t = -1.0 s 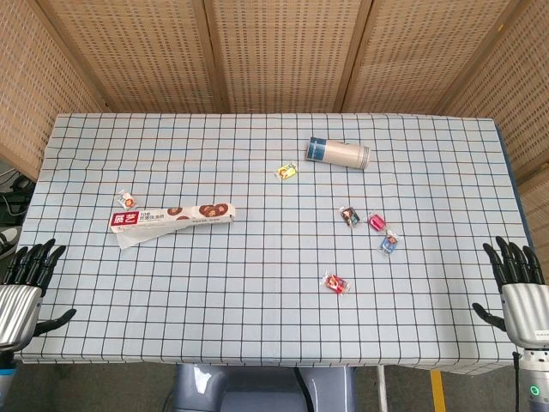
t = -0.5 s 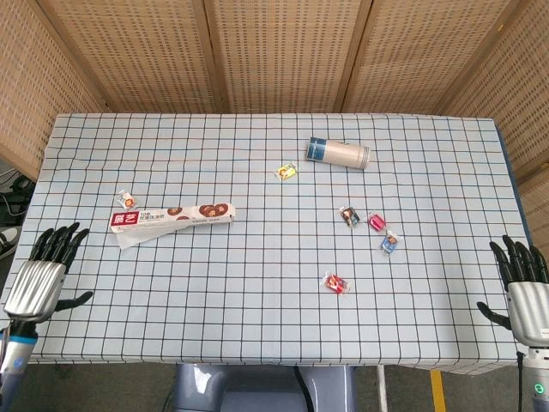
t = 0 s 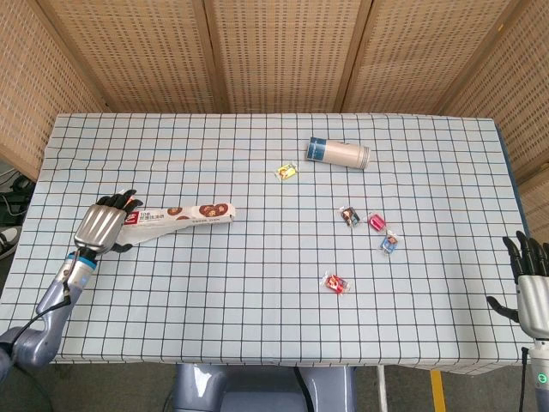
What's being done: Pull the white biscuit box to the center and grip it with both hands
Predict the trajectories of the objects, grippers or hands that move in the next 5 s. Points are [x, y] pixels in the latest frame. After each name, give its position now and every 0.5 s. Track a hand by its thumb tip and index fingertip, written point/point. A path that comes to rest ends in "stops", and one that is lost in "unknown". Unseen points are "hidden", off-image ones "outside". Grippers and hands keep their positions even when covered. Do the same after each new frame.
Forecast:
long white biscuit-print box: [172, 219] [172, 219] [173, 219] [176, 216] [202, 214] [259, 220] [315, 232] [328, 236] [329, 237] [333, 240] [338, 242]
left robot hand: [131, 245]/[142, 203] [146, 236]/[155, 202] [150, 234]/[156, 207] [155, 233]/[160, 208] [181, 231]/[184, 206] [233, 237]/[237, 211] [282, 247]/[289, 221] [293, 250]/[300, 224] [291, 251]/[301, 220] [270, 248]/[286, 194] [204, 227]/[209, 160]
right robot hand: [487, 298]/[504, 238] [492, 298]/[510, 238] [492, 298]/[510, 238] [489, 298]/[505, 238] [474, 290]/[483, 228] [436, 274]/[430, 210] [388, 263]/[370, 203] [367, 263]/[348, 209] [358, 254]/[346, 215] [363, 253]/[353, 223] [370, 255]/[360, 226]

